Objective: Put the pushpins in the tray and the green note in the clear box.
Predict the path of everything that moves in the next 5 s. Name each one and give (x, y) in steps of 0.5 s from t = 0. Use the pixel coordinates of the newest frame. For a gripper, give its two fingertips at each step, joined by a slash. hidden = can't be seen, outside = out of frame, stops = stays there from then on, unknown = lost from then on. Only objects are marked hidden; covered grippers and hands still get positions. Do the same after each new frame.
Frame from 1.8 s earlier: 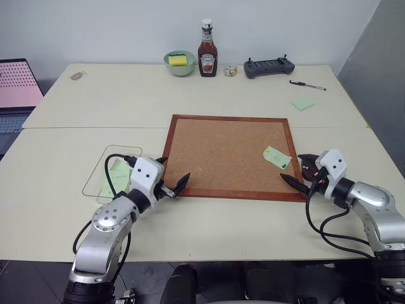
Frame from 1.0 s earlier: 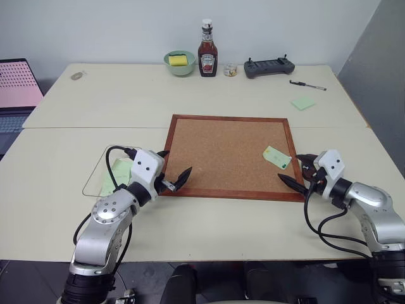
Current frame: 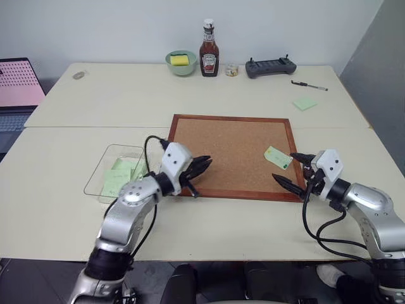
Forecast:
yellow pushpin: (268, 150) (268, 150) (268, 150) (268, 150) (268, 150) (269, 150) (284, 154) (309, 159) (326, 163) hidden hidden
left gripper: (211, 156)/(213, 160) (235, 161)/(236, 163) (236, 163)/(237, 165) (236, 164)/(237, 166) (236, 165)/(237, 166) stops
right gripper: (271, 174)/(290, 154) (270, 161)/(290, 144) (263, 153)/(282, 136) (264, 152)/(276, 142) (265, 151)/(270, 147) (266, 151)/(269, 148) (282, 154)/(285, 152) (307, 160)/(310, 158) (324, 166)/(326, 163) (313, 165)/(320, 157) (295, 159)/(306, 149)

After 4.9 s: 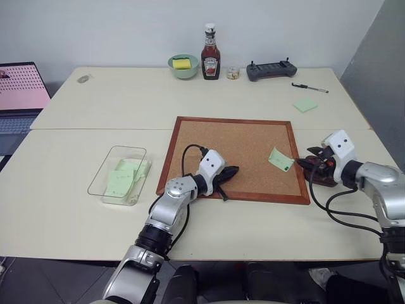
green paper note: (280, 160) (280, 160) (280, 160) (280, 160) (280, 160) (280, 160) (280, 160) (280, 160) (280, 160) (280, 155) (275, 147)
white pushpin: (292, 160) (293, 157) (294, 155) (295, 153) (314, 163) (328, 171) hidden hidden hidden hidden hidden
green pushpin: (285, 167) (285, 167) (285, 167) (285, 167) (285, 167) (285, 167) (285, 167) (285, 167) (285, 167) (285, 162) (282, 155)
right gripper: (295, 160)/(307, 149) (294, 157)/(303, 149) (294, 155)/(298, 150) (294, 153)/(296, 150) (313, 163)/(315, 160) (324, 179)/(333, 165) (298, 175)/(310, 159) (283, 172)/(295, 158) (284, 170)/(289, 162) (284, 163)/(285, 160) (281, 156)/(282, 153)

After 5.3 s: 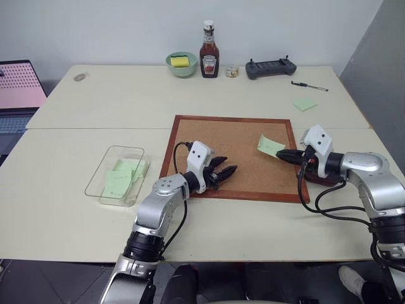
green paper note: (271, 147) (263, 143) (260, 143) (257, 143) (256, 141) (256, 138) (256, 135) (254, 136) (251, 134) (248, 137) (248, 137)
green pushpin: (277, 155) (270, 151) (267, 150) (263, 149) (263, 145) (265, 141) (268, 136) (277, 131) (320, 151) (327, 170) (325, 173)
left gripper: (228, 158)/(237, 166) (241, 141)/(261, 149) (247, 138)/(260, 144) (253, 136)/(258, 139) (256, 134)/(257, 136) (255, 131)/(257, 132) (255, 128)/(257, 129) (252, 127)/(254, 128) (249, 125)/(251, 126) (247, 128)/(249, 129) (247, 128)/(249, 129)
right gripper: (276, 155)/(277, 153) (269, 152)/(270, 149) (265, 151)/(266, 148) (262, 150)/(263, 147) (261, 146)/(262, 144) (264, 141)/(265, 139) (267, 137)/(268, 135) (275, 132)/(276, 130) (318, 151)/(319, 149) (326, 171)/(327, 168) (323, 179)/(335, 158)

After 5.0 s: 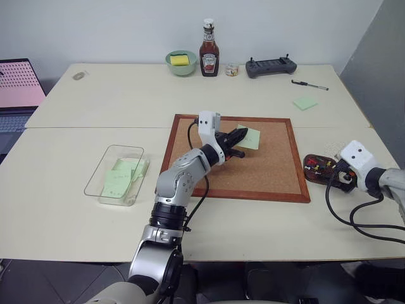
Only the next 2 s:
green paper note: (248, 137) (199, 129) (118, 172) (118, 175) (119, 176)
left gripper: (247, 128)/(249, 129) (197, 118)/(199, 120) (109, 159)/(111, 161) (91, 153)/(110, 153) (85, 137)/(114, 136)
right gripper: (323, 179)/(335, 158) (268, 155)/(281, 125) (220, 175)/(221, 143) (214, 179)/(215, 146) (212, 179)/(213, 146)

